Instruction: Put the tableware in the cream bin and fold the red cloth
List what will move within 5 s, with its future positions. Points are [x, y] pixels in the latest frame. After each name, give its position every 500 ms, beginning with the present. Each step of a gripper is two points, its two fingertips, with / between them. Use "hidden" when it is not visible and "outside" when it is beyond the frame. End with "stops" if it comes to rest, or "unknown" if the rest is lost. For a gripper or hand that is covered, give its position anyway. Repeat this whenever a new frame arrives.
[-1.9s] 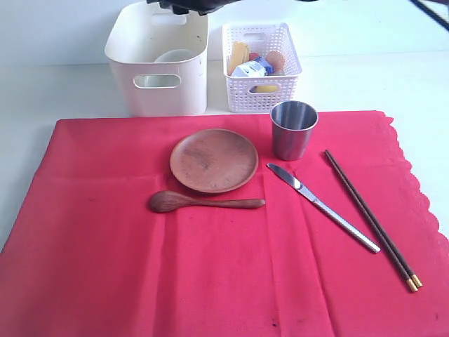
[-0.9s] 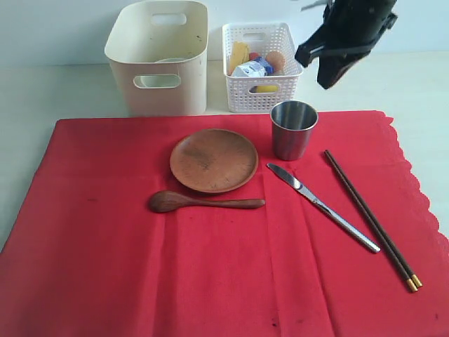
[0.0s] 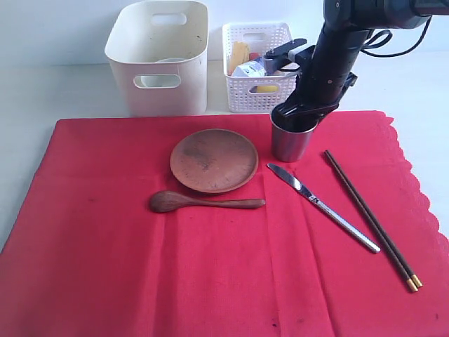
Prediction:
steel cup: [293, 132] [295, 121] [291, 120] [238, 80] [205, 43] [185, 23] [176, 25] [185, 27] [181, 25] [182, 35] [174, 54]
robot's right gripper: [298, 133]/[306, 129] [302, 115]/[304, 113] [297, 115]/[299, 114] [247, 83]/[250, 83] [210, 47]/[212, 48] [189, 16]/[191, 17] [194, 26]/[196, 26] [197, 26]/[200, 26] [192, 22]/[195, 22] [177, 18]/[203, 18] outside

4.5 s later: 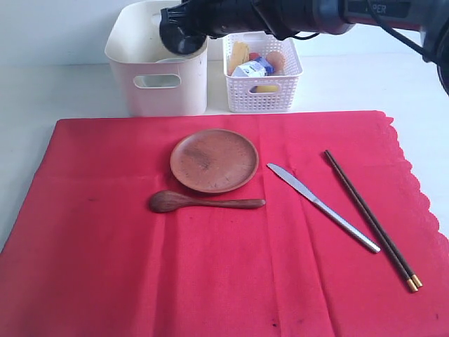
steel cup: [182, 35] [174, 54] [165, 73] [162, 80] [162, 80] [162, 80] [162, 80] [162, 80] [162, 80] [162, 80] hidden
brown wooden plate: [214, 161] [214, 161] [214, 161] [214, 161] [214, 161] [214, 161] [214, 161] [201, 167] [199, 171] [198, 164] [166, 116]
robot's right gripper: [177, 18]/[203, 18] outside outside [287, 74]/[287, 74] [268, 131]/[268, 131] [243, 140]/[260, 136] [235, 152]/[252, 148] [226, 153]/[235, 151] [226, 154]/[232, 153] [224, 135]/[227, 134] [197, 92]/[200, 92]

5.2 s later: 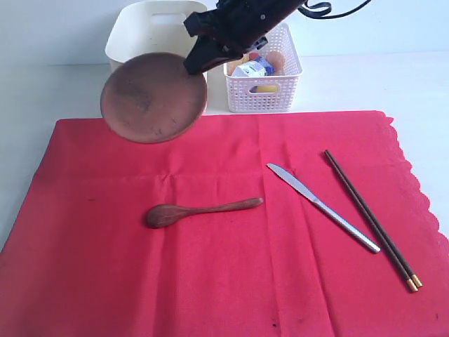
brown wooden plate: [154, 98] [153, 49] [156, 14] [168, 30] [172, 44] [168, 62] stops
robot's right gripper: [187, 68]/[191, 68] [181, 12]/[185, 14] [196, 1]/[200, 3] [201, 20]/[205, 22] [198, 19]/[216, 26] [194, 1]/[223, 3] [201, 15]/[227, 11] [212, 29]/[217, 28] [197, 37]/[197, 37] [186, 47]/[186, 47] [209, 66]/[209, 65]

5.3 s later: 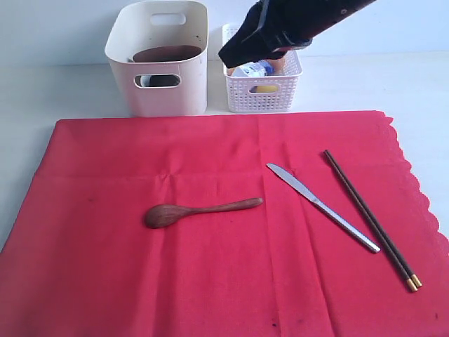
wooden spoon: [200, 211] [200, 211] [200, 211] [200, 211] [200, 211] [202, 211] [184, 148] [171, 38] [161, 30] [159, 34] [158, 35]
robot's right gripper: [223, 59]/[223, 59] [265, 133]/[266, 132] [217, 234]/[218, 232] [165, 241]/[189, 202] [180, 224]/[200, 193] [190, 214]/[194, 206] [177, 166]/[181, 158] outside outside [140, 4]/[147, 1] [139, 7]/[147, 4]

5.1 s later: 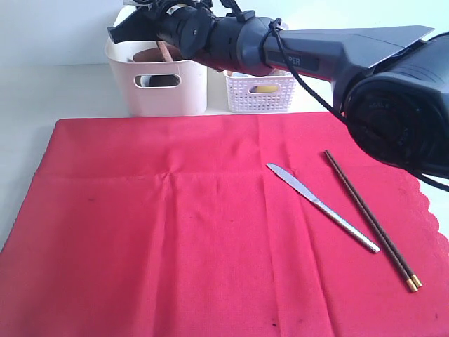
robot's right gripper: [140, 7]/[147, 4] [141, 8]/[149, 6] [131, 12]/[157, 5] outside [142, 8]/[142, 8] [223, 65]/[223, 65] [351, 154]/[352, 153] [344, 202]/[375, 191] [348, 204]/[367, 197] [351, 207]/[360, 203] [352, 205]/[360, 201]

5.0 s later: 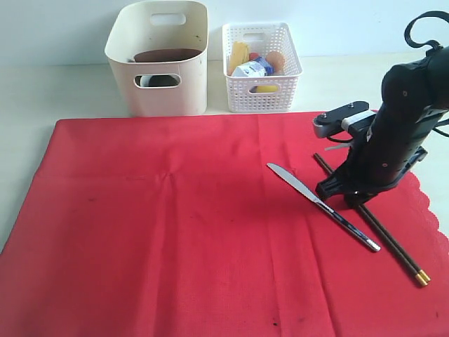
dark gold-tipped chopsticks: [371, 220] [375, 223] [375, 223] [369, 220] [373, 217] [370, 218] [369, 218] [366, 217] [368, 210] [311, 137] [214, 25]
robot's right gripper: [351, 205]/[360, 201] [361, 189]/[362, 189] [349, 193]/[368, 187] [348, 204]/[358, 201] [353, 190]/[355, 189] [354, 174]/[356, 173] [342, 203]/[372, 197] [352, 205]/[356, 205] [354, 197]/[358, 197] [334, 139]/[338, 138] outside

